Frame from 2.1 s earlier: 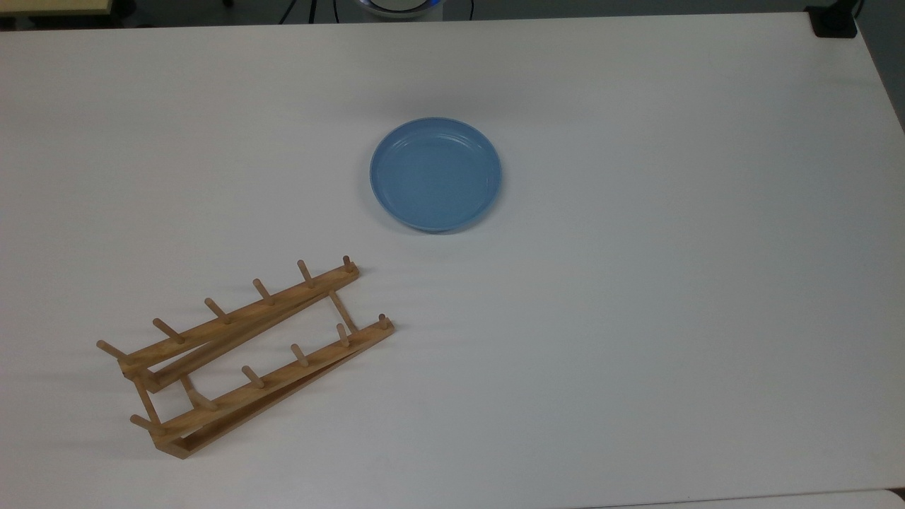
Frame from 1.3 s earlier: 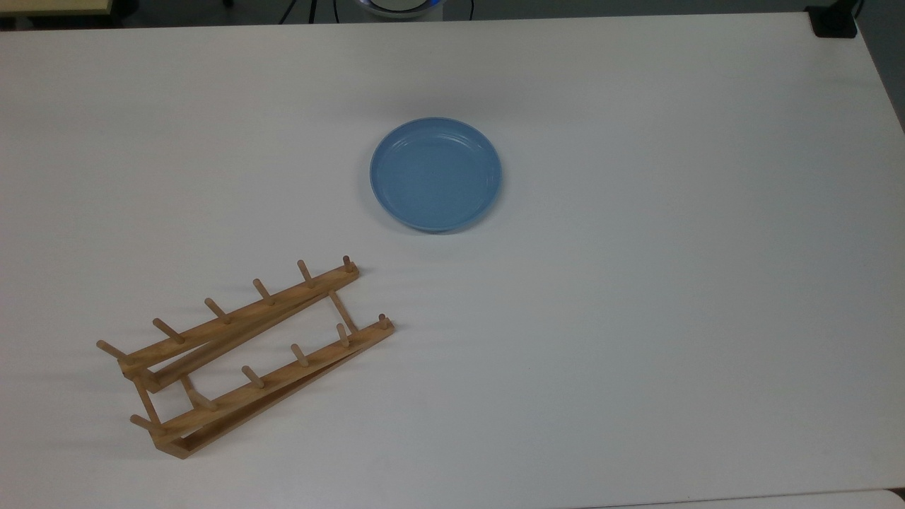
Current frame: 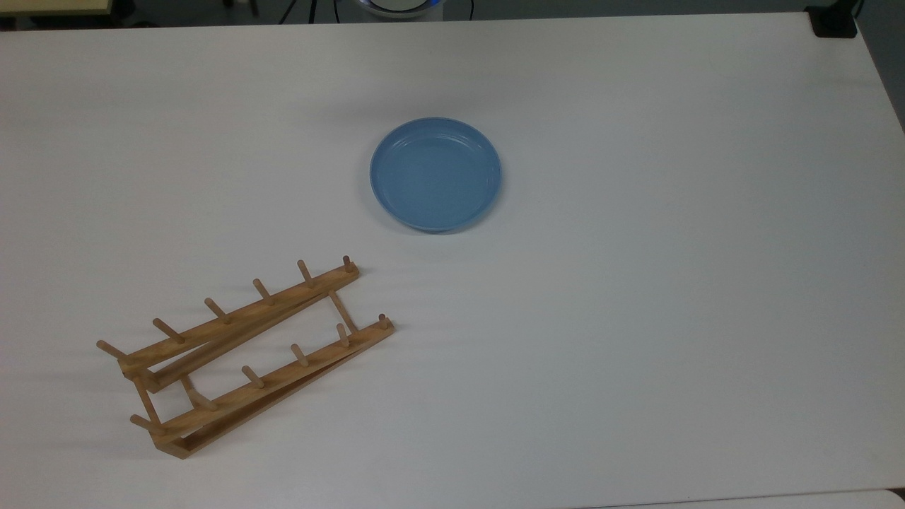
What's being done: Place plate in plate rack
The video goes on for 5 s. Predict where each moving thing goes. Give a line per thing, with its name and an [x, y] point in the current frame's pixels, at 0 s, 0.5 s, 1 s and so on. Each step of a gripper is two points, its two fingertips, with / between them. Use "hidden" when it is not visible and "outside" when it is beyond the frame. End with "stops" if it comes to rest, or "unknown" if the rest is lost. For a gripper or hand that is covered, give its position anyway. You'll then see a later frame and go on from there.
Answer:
blue plate: [436, 175] [436, 175] [436, 175] [436, 175] [438, 180] [446, 202] [437, 215] [419, 206] [360, 177] [318, 200] [326, 242]
gripper: [258, 13]/outside [305, 104]/[373, 94] [328, 153]/[391, 151] [353, 188]/[411, 190] [364, 200]/[407, 202] [381, 205]/[390, 205] [375, 204]/[378, 205] [353, 188]/[358, 188] [280, 136]/[286, 137] [246, 146]/[252, 148] [270, 185]/[275, 187]

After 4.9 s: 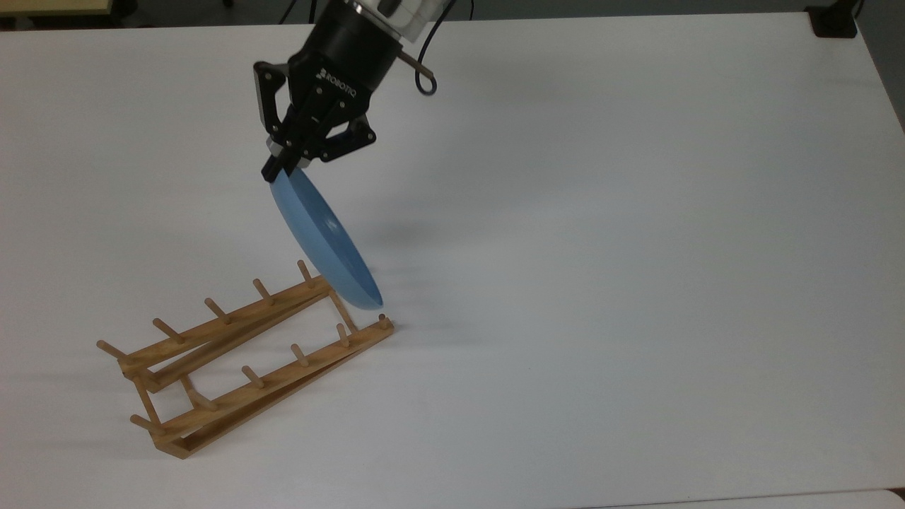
blue plate: [325, 235] [330, 267] [338, 275] stops
gripper: [267, 177]/[272, 180] [280, 209]/[285, 211] [294, 231]/[298, 233] [296, 241]/[300, 243] [283, 236]/[312, 251] [265, 215]/[320, 247] [298, 183]/[366, 217] [335, 133]/[412, 167] [384, 61]/[448, 95] [384, 11]/[453, 38] [341, 28]/[422, 25]

